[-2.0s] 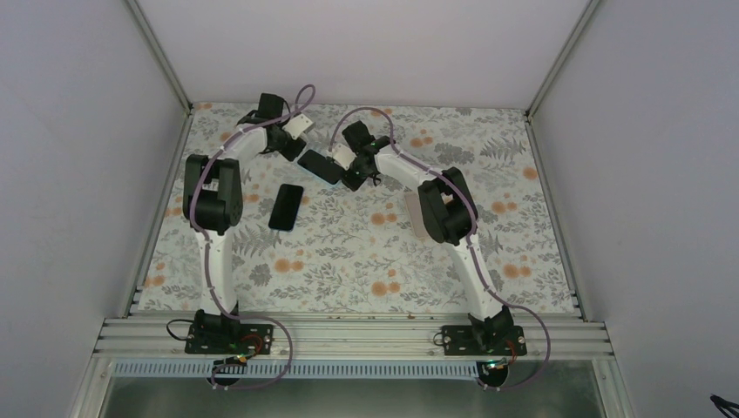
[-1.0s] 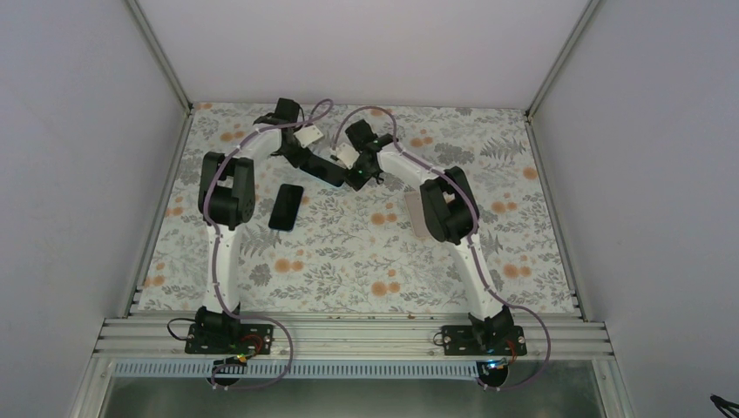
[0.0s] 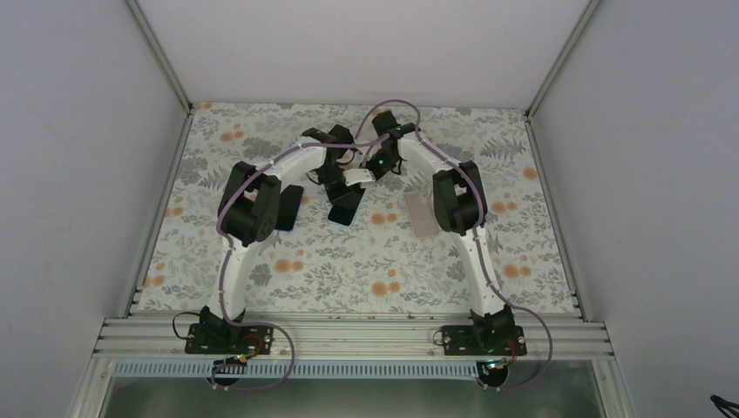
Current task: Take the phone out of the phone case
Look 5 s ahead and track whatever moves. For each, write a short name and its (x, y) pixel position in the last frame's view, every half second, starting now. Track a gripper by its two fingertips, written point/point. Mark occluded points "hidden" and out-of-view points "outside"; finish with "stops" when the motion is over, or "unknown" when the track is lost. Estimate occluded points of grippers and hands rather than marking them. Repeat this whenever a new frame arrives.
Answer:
robot's left gripper: (351, 207)/(351, 208) (349, 182)/(350, 182) (317, 209)/(317, 209) (327, 218)/(327, 219) (328, 218)/(328, 218) (320, 217)/(320, 217) (322, 219)/(323, 220) (341, 226)/(341, 226) (371, 233)/(371, 234) (328, 165)/(338, 201) (269, 128)/(295, 154)
robot's right gripper: (359, 181)/(359, 181) (362, 185)/(363, 185) (371, 200)/(372, 200) (360, 194)/(360, 194) (359, 194)/(359, 194) (357, 195)/(357, 194) (366, 201)/(367, 201) (356, 191)/(356, 190) (351, 199)/(363, 188) (374, 210)/(385, 185) (362, 223)/(363, 193)

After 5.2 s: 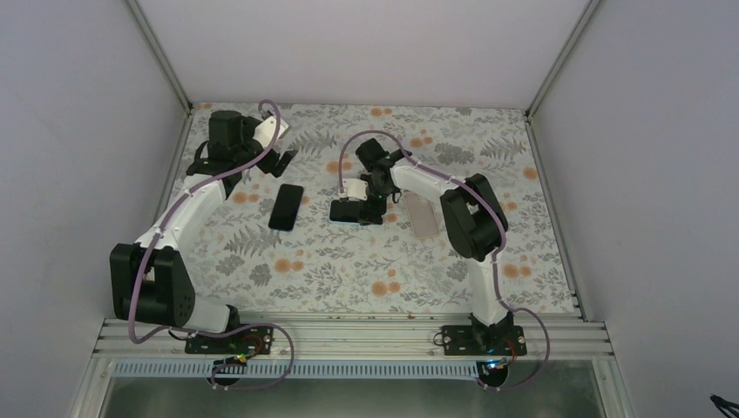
black phone with magenta edge: (356, 211) (356, 212) (355, 208) (346, 185) (346, 178) (339, 170) (343, 170) (351, 172) (357, 181) (359, 187) (364, 201)
light blue phone case: (356, 212) (356, 213) (355, 208) (346, 185) (346, 178) (339, 170) (343, 170) (351, 172) (357, 180) (359, 186) (364, 200)
robot's left gripper: (268, 126)/(295, 152) (268, 129)/(295, 153) (293, 146)/(311, 168) (324, 164)/(330, 175) (327, 163)/(332, 172) (329, 168)/(332, 172) (332, 168)/(333, 169) (336, 161)/(336, 165) (339, 175)/(338, 180) (342, 184)/(341, 189) (348, 205)/(346, 209)
robot's right gripper: (362, 225)/(364, 195) (362, 228)/(364, 199) (364, 226)/(366, 202) (353, 200)/(359, 173) (353, 193)/(360, 167) (347, 188)/(355, 161) (343, 191)/(353, 155) (392, 187)/(398, 150) (386, 200)/(386, 168) (386, 199)/(385, 168) (408, 152)/(415, 123)

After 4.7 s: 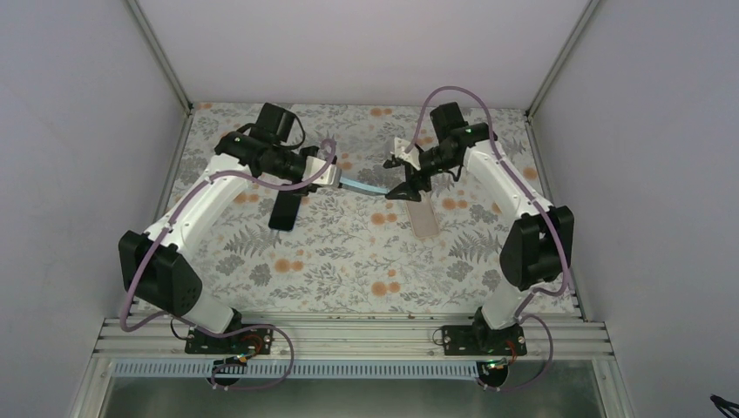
black phone with magenta edge: (359, 186) (367, 211) (368, 195) (368, 196) (367, 198) (369, 197) (369, 196) (371, 197) (372, 190) (369, 191) (365, 187)
light blue phone case: (359, 186) (367, 210) (368, 194) (368, 195) (367, 197) (369, 196) (369, 195) (371, 196) (372, 188) (369, 188) (365, 184)
robot's left gripper: (341, 183)/(340, 187) (350, 203)/(348, 207) (352, 187)/(350, 192) (351, 189)/(350, 193) (350, 191)/(348, 195) (350, 190)/(349, 194) (350, 188)/(349, 193) (351, 190)/(350, 194) (354, 186)/(353, 191) (359, 190)/(357, 194) (353, 183)/(352, 188)
robot's right gripper: (389, 195)/(388, 165) (408, 150)/(414, 121) (396, 216)/(399, 179) (392, 210)/(396, 177) (396, 207)/(401, 174) (396, 209)/(400, 178) (395, 208)/(399, 177) (396, 206)/(401, 177) (396, 195)/(403, 168) (378, 195)/(384, 166) (369, 190)/(369, 188)

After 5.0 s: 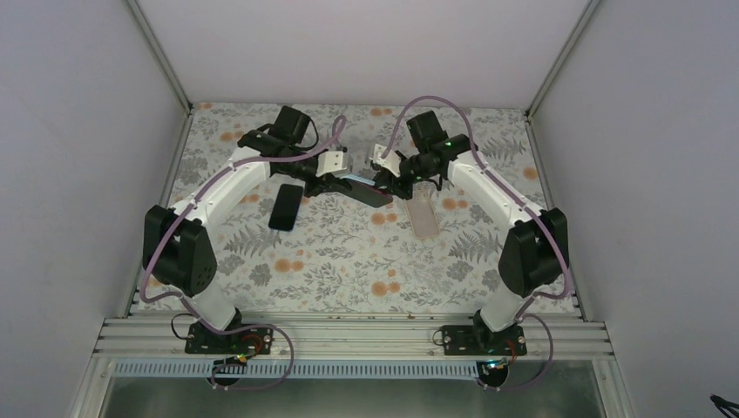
black phone with magenta edge: (364, 189) (380, 144) (392, 98) (387, 82) (383, 82) (380, 83) (378, 81) (380, 79) (386, 83) (384, 89) (341, 70)
light blue phone case: (364, 187) (381, 142) (393, 97) (388, 82) (384, 82) (382, 83) (380, 81) (383, 79) (393, 83) (395, 89) (428, 99)
robot's left gripper: (353, 185)/(352, 189) (358, 113)/(365, 158) (372, 91)/(392, 128) (368, 91)/(392, 122) (367, 87)/(392, 116) (365, 85)/(388, 112) (362, 90)/(381, 109) (370, 97)/(378, 106) (375, 99)/(379, 103) (372, 104)/(375, 107) (333, 80)/(334, 82)
robot's right gripper: (369, 191)/(369, 188) (393, 170)/(394, 168) (397, 106)/(399, 106) (390, 91)/(392, 92) (387, 95)/(389, 95) (383, 96)/(384, 96) (383, 95)/(384, 95) (380, 94)/(381, 95) (385, 97)/(386, 97) (385, 102)/(386, 102) (433, 111)/(435, 111)

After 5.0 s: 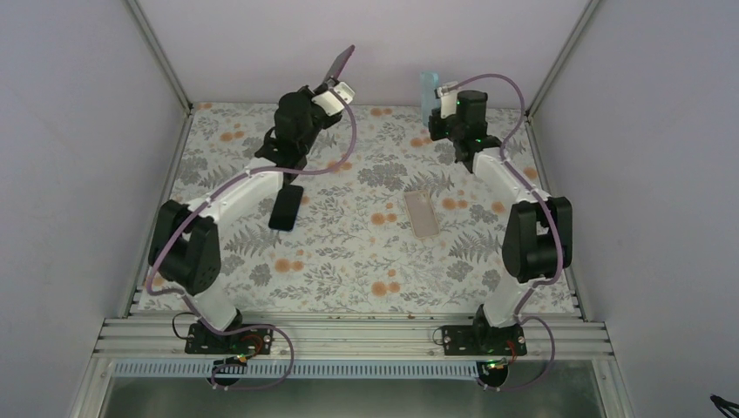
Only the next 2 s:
black phone with magenta edge: (337, 68) (339, 163) (343, 218) stops
light blue phone case: (431, 99) (452, 163) (459, 213) (457, 220) (456, 224)
robot's left gripper: (331, 80)/(333, 82) (340, 195)/(340, 198) (351, 229)/(348, 243) (379, 220)/(373, 258) (326, 132)/(339, 171)
robot's right gripper: (435, 112)/(437, 111) (454, 162)/(455, 162) (464, 223)/(466, 224) (478, 202)/(505, 194) (478, 159)/(515, 147)

